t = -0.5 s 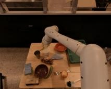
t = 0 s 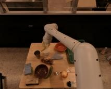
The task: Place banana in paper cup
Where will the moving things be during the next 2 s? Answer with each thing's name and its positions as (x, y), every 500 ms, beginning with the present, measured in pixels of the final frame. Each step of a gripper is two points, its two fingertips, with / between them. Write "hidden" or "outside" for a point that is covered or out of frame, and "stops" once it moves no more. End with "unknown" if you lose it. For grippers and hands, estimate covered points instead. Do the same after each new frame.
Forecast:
robot's right gripper: (44, 47)/(43, 47) (45, 48)/(45, 47) (47, 49)/(43, 47) (49, 50)/(40, 45) (50, 50)/(41, 45)

